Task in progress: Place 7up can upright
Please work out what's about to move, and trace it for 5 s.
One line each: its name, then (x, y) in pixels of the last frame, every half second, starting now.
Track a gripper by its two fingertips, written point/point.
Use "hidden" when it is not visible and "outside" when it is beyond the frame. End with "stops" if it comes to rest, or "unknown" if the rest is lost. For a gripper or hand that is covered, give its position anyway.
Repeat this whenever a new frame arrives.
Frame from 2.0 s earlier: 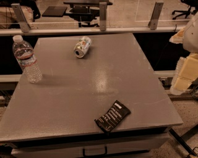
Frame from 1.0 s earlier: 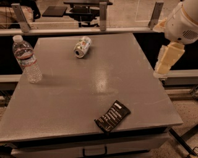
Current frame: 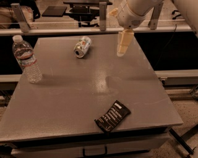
7up soda can: (83, 47) (83, 47) (83, 47) (83, 47) (83, 47) (83, 47) (83, 47) (83, 47) (85, 46) (88, 43) (93, 38)
robot gripper with yellow fingers: (120, 55)/(109, 14) (111, 54)/(90, 18) (106, 54)/(79, 23) (104, 54)/(72, 29) (101, 53)/(65, 35) (100, 54)/(64, 39) (100, 55)/(65, 43) (95, 55)/(69, 46) (93, 54)/(74, 46) (92, 51)/(79, 44) (94, 46)/(84, 36)

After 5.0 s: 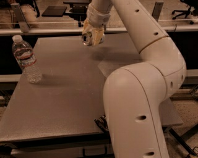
7up soda can: (93, 38) (95, 36) (97, 36) (98, 33) (100, 30) (103, 28) (107, 27) (109, 29) (108, 32) (107, 35) (108, 39)
robot gripper with yellow fingers: (94, 46)/(84, 36) (94, 42)/(85, 32) (93, 40)/(88, 29) (94, 35)/(91, 25) (95, 30)/(94, 21) (96, 27)/(96, 18) (99, 24)/(99, 17) (101, 24)/(101, 18) (101, 27)/(102, 20) (100, 31)/(102, 24) (101, 35)/(103, 29)

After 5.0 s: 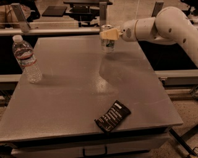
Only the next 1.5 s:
7up soda can: (108, 39) (110, 41) stops
robot gripper with yellow fingers: (101, 35)/(103, 29) (103, 38)/(105, 32) (105, 39)/(107, 33) (101, 44)/(107, 31)

